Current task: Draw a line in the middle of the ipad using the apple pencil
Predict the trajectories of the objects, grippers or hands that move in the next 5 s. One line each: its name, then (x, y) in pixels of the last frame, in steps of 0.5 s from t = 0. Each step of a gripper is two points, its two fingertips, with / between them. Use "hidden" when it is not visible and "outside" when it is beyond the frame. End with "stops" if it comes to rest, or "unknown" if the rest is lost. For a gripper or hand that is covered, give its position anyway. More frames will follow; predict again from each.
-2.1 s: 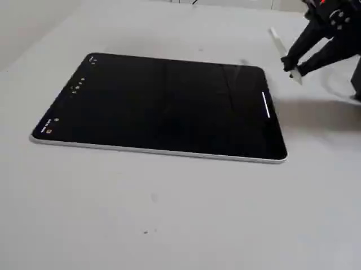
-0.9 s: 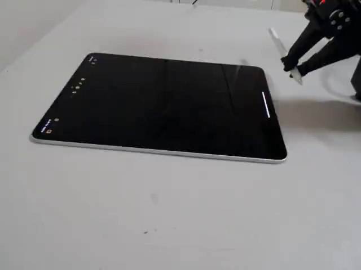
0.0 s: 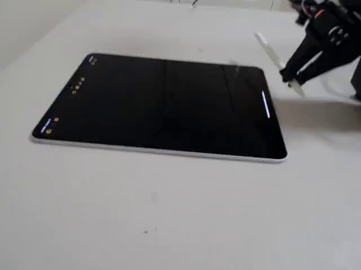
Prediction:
white Apple Pencil: (280, 64) (258, 38) (225, 12) (176, 11) (135, 26) (123, 36) (127, 38) (131, 40) (147, 41) (163, 42) (172, 41)
black robot gripper: (284, 76)/(290, 84) (267, 59)/(270, 60) (222, 22)/(225, 23) (171, 23)/(173, 23) (133, 46)/(135, 43) (123, 60)/(125, 56) (127, 62)/(130, 58) (132, 65)/(135, 60) (148, 67)/(151, 62) (165, 68)/(167, 63) (173, 67)/(176, 62)

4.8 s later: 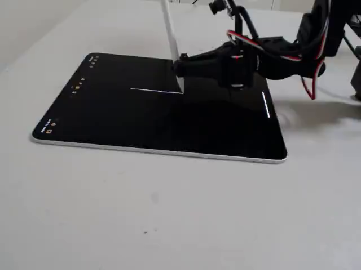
white Apple Pencil: (173, 42) (171, 38) (169, 34) (183, 29) (221, 22) (258, 15) (277, 35) (282, 65) stops
black robot gripper: (174, 69)/(177, 64) (171, 63)/(174, 59) (169, 58)/(171, 54) (182, 49)/(185, 49) (221, 36)/(224, 42) (259, 23)/(262, 35) (278, 42)/(282, 54) (282, 75)/(289, 84) stops

